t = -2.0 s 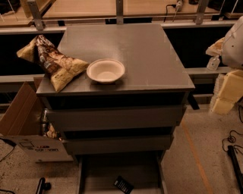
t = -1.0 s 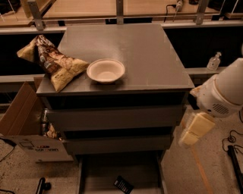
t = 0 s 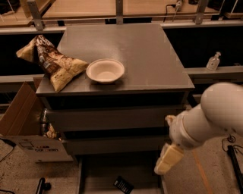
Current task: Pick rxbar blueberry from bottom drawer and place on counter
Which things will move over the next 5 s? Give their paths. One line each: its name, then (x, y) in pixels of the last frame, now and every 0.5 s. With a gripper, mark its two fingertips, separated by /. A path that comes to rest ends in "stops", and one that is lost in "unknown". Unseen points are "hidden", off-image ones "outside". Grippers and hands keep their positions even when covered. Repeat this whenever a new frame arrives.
robot gripper: (166, 118)/(157, 172) (164, 124)/(154, 178) (161, 124)/(151, 176) (152, 135)/(142, 184) (149, 136)/(138, 181) (146, 139)/(135, 183) (137, 147)/(128, 186) (134, 153)/(125, 189) (131, 157)/(123, 191) (130, 161)/(122, 192) (128, 164)/(121, 192)

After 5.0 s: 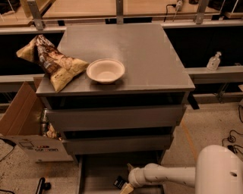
dark blue rxbar blueberry bar: (124, 185) (124, 185) (124, 185) (124, 184) (124, 183) (125, 182) (125, 181) (128, 174) (131, 169) (134, 165) (136, 161)
robot gripper: (128, 164)/(121, 192) (126, 167)/(120, 192) (124, 172)/(119, 192) (124, 175)/(119, 192) (123, 175)/(119, 188) (123, 175)/(120, 186) (123, 175)/(120, 186) (127, 168)/(123, 177) (129, 162)/(126, 172) (132, 158)/(128, 168) (134, 154)/(130, 164)

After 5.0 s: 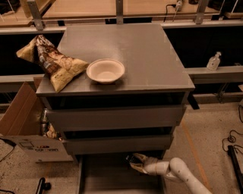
dark blue rxbar blueberry bar: (136, 161) (138, 169) (142, 170) (146, 166) (150, 162) (153, 156) (156, 146) (164, 127) (167, 106) (167, 83) (161, 72)
robot gripper: (134, 154)/(130, 164) (134, 162)/(132, 173) (139, 162)/(137, 175) (142, 159)/(141, 172) (145, 155)/(144, 169) (148, 149)/(148, 164) (149, 138)/(151, 154) (155, 119)/(159, 137) (158, 98)/(163, 115) (159, 74)/(165, 91) (153, 64)/(159, 79)

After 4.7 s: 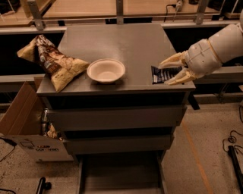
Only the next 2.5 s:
dark blue rxbar blueberry bar: (167, 75) (157, 70) (152, 71) (149, 74) stops
robot gripper: (159, 67)/(166, 83) (150, 62)/(155, 77) (146, 59)/(151, 76) (144, 58)/(150, 79) (144, 45)/(157, 83) (152, 41)/(163, 82)

